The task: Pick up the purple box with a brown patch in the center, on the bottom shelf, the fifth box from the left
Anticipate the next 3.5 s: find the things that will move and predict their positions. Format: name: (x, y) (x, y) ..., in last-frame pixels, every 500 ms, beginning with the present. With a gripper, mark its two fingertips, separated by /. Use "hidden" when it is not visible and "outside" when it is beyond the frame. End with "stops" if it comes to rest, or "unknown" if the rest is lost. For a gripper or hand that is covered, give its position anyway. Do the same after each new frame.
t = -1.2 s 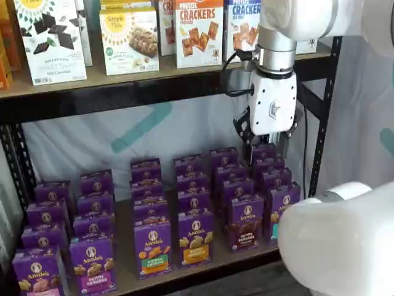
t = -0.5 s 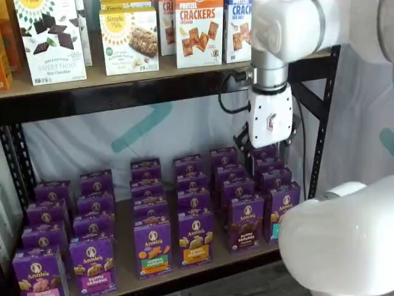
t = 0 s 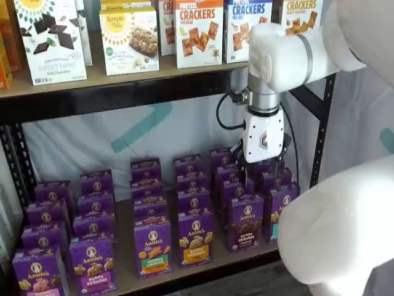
robot gripper: (243, 186)/(275, 178) (245, 194)/(276, 186) (243, 202)/(275, 193) (240, 205)/(270, 198) (237, 206)/(267, 200) (236, 207)/(264, 201) (235, 206)/(262, 200) (236, 204)/(262, 198)

